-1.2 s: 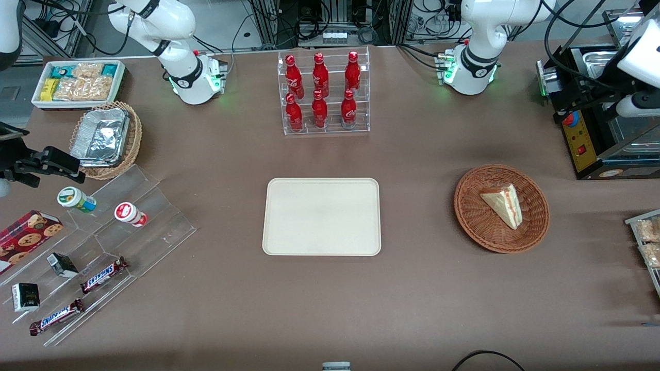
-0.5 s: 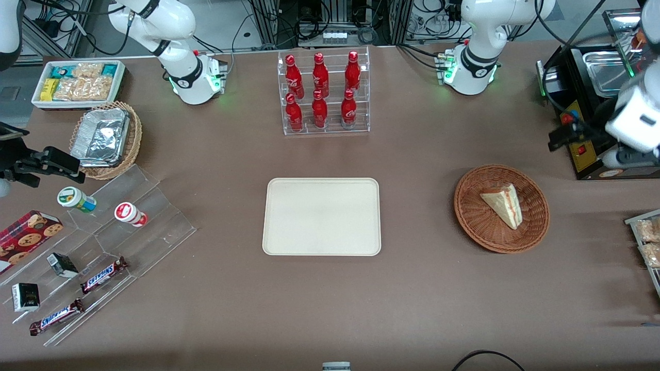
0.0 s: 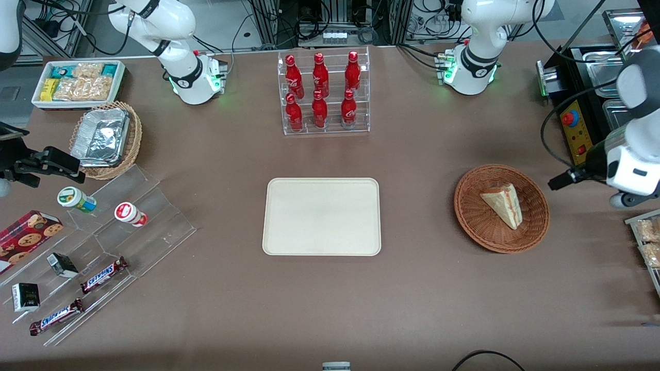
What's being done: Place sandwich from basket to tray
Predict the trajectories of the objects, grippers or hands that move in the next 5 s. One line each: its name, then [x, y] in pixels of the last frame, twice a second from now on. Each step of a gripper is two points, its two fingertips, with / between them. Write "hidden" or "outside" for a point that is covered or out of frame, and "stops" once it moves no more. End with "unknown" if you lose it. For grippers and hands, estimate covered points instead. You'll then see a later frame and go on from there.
triangular sandwich: [503, 204] [503, 204] [503, 204] [503, 204] [497, 203] [472, 199] [447, 195] [380, 193] [367, 201] [357, 209] [348, 217]
gripper: [552, 186]/[583, 172] [527, 203]/[547, 183] [510, 208]/[526, 187] [501, 208]/[516, 189] [495, 208]/[506, 194] [496, 188]/[501, 184] [445, 178]/[450, 175] [375, 176]/[380, 175] [356, 189]/[361, 188] [349, 199]/[353, 199] [342, 202]/[354, 200]

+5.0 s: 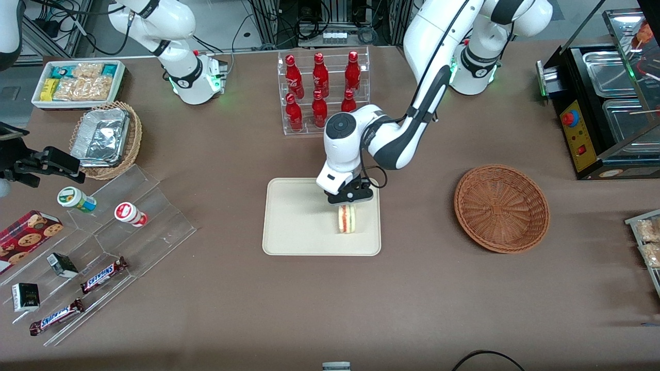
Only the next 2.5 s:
gripper: [342, 202]/[354, 200] [334, 203]/[360, 198] [336, 200]/[365, 194] [373, 174]/[407, 165] [433, 157]/[471, 147] [498, 144]/[539, 136]

